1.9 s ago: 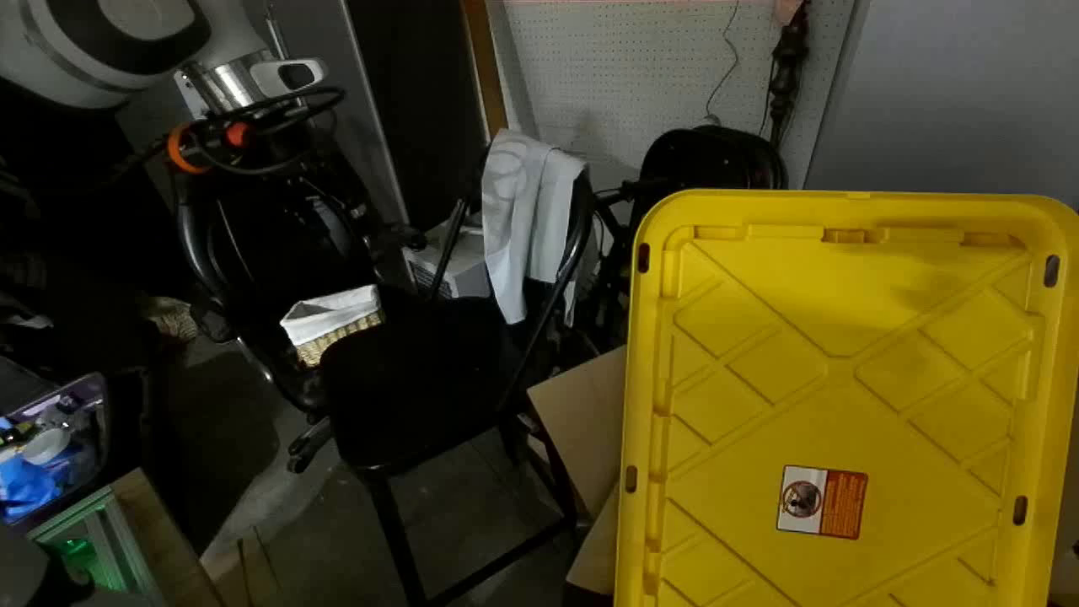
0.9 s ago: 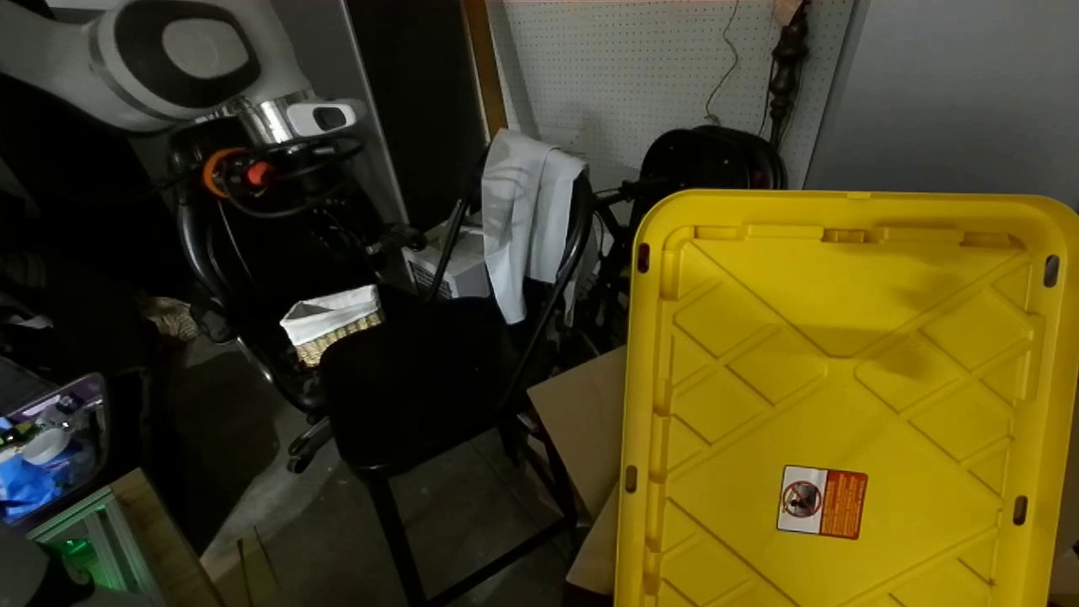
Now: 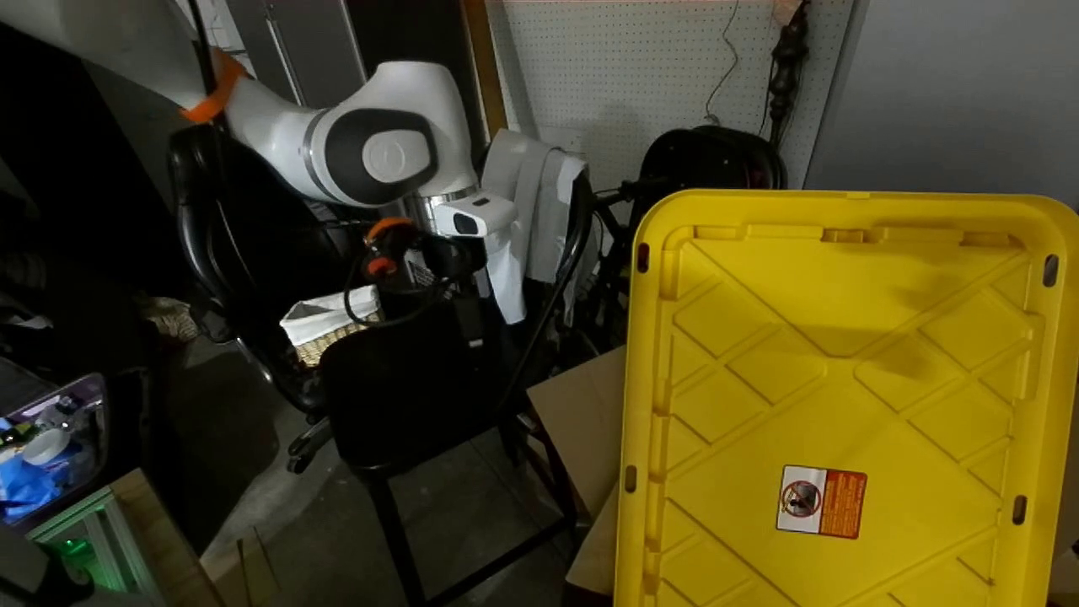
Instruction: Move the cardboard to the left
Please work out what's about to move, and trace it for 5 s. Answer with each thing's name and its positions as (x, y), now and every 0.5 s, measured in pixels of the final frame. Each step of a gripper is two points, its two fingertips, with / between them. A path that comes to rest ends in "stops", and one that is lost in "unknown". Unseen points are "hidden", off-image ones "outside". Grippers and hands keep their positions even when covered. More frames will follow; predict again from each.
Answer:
brown cardboard sheet: (792, 472) (792, 472) (792, 472) (792, 472) (793, 470) (797, 460) (801, 435) (798, 421) (791, 413) (786, 409) (781, 406)
yellow plastic bin lid: (840, 462) (840, 462) (840, 462) (840, 462) (842, 462) (847, 461) (859, 454) (857, 440) (847, 420) (840, 412) (834, 407)
gripper: (482, 357)/(477, 328) (531, 376)/(537, 347) (549, 392)/(558, 364) (566, 408)/(571, 391) (584, 401)/(584, 399) (590, 383)/(590, 381) (602, 349)/(601, 347) (611, 310)/(611, 308) (599, 305)/(598, 303) (599, 293)/(599, 292) (595, 286)/(594, 285)

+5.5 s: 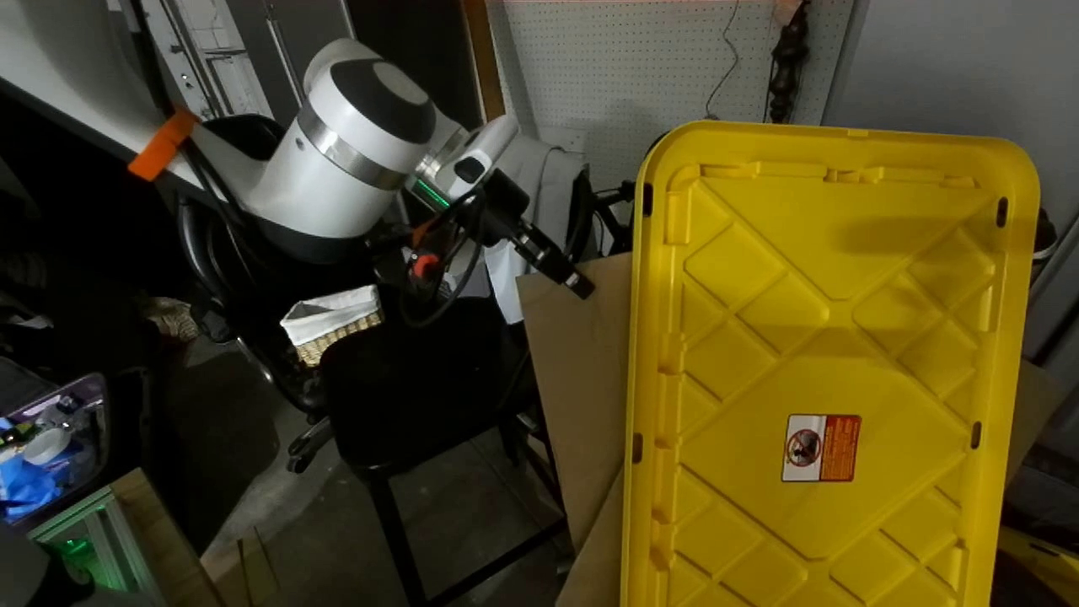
brown cardboard sheet: (777, 403) (773, 413) (769, 424) (762, 381) (754, 331) (730, 274) (680, 226) (636, 185) (587, 120) (535, 85) (483, 63)
yellow plastic bin lid: (828, 403) (833, 428) (837, 454) (839, 459) (841, 461) (829, 461) (801, 459) (782, 457) (771, 457) stops
gripper: (589, 291)/(588, 290) (573, 314)/(573, 313) (586, 307)/(586, 306) (610, 283)/(610, 281) (594, 208)/(593, 207) (554, 119)/(553, 119) (497, 66)/(497, 66) (426, 18)/(426, 19) outside outside outside

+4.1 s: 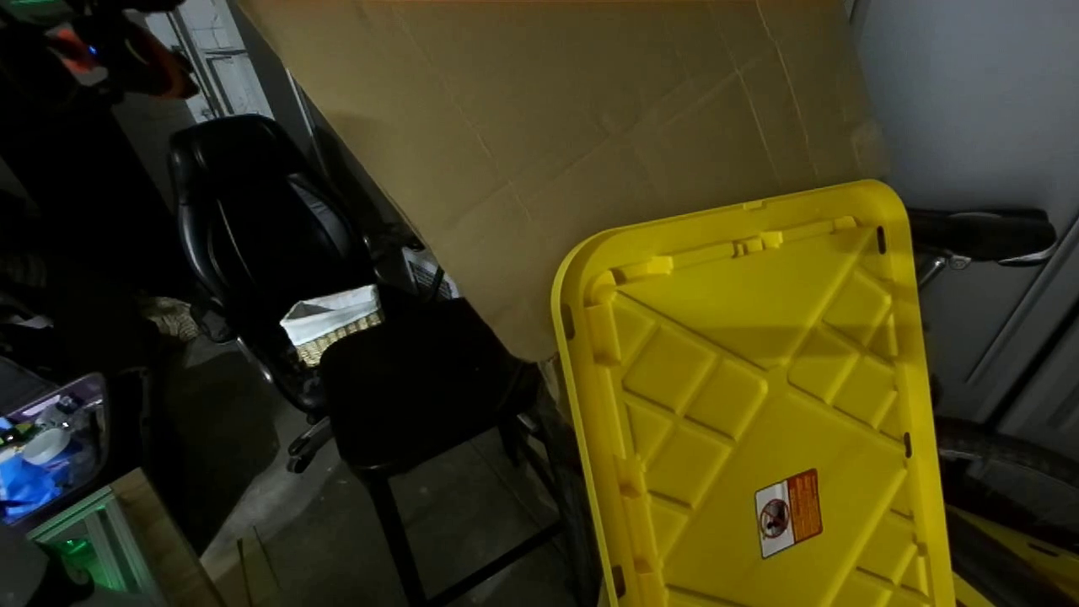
brown cardboard sheet: (573, 101) (521, 79) (469, 57) (431, 54) (417, 88) (404, 123) (411, 143) (382, 146) (355, 168) (330, 194) (315, 249)
gripper: outside outside outside outside (213, 80)/(212, 83) (214, 101)/(213, 104) (233, 120)/(233, 123) (209, 158)/(209, 161) (168, 170)/(168, 173) (145, 214)/(145, 217) (129, 269)/(126, 272)

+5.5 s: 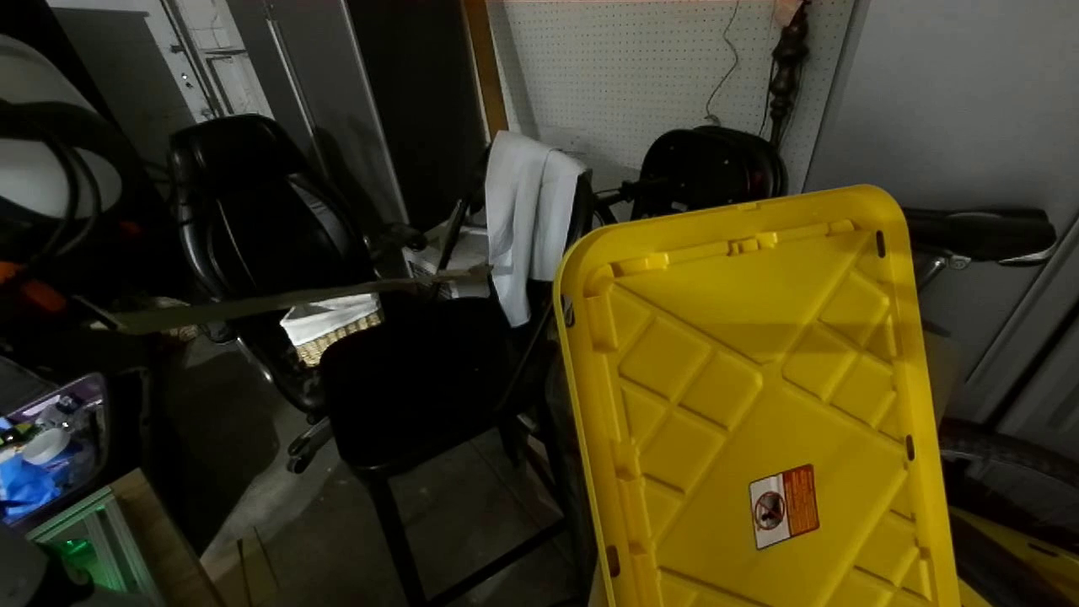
brown cardboard sheet: (303, 300) (296, 334) (294, 354) (299, 361) (303, 369) (306, 376) (305, 396) (301, 424) (305, 433) (305, 445) (303, 445)
gripper: (117, 321)/(113, 323) (115, 369)/(110, 371) (121, 405)/(117, 407) (147, 450)/(142, 451) (147, 446)/(142, 447) (152, 456)/(148, 457) (159, 506)/(154, 506) (152, 556)/(148, 555) (178, 564)/(149, 553) (205, 584)/(142, 553) outside/(128, 577)

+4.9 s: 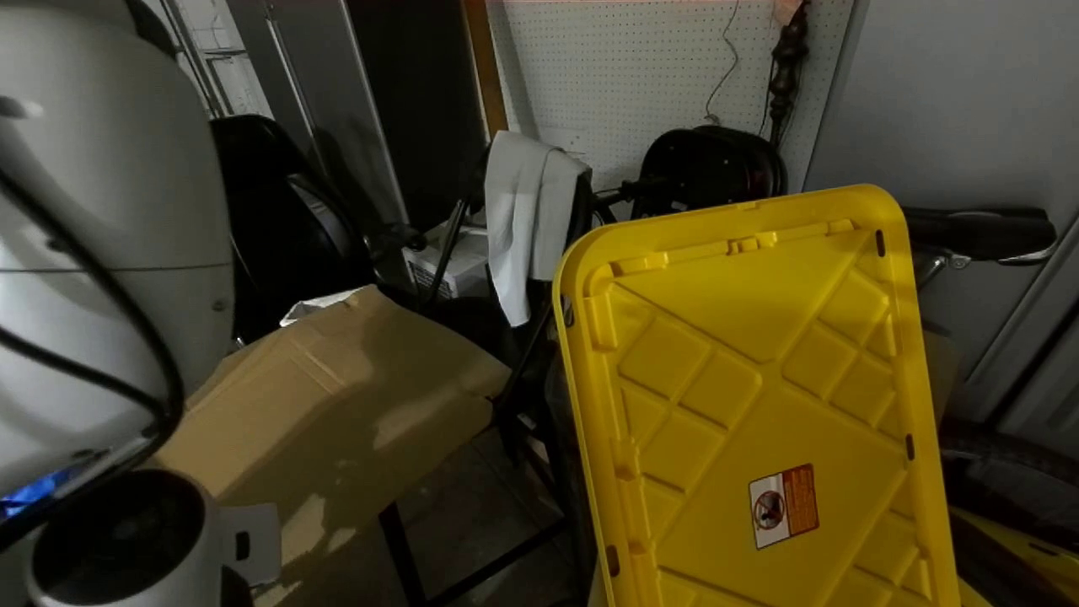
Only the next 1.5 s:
gripper: outside/(129, 575) outside/(134, 593) (261, 602)/(171, 585) (322, 584)/(232, 593)

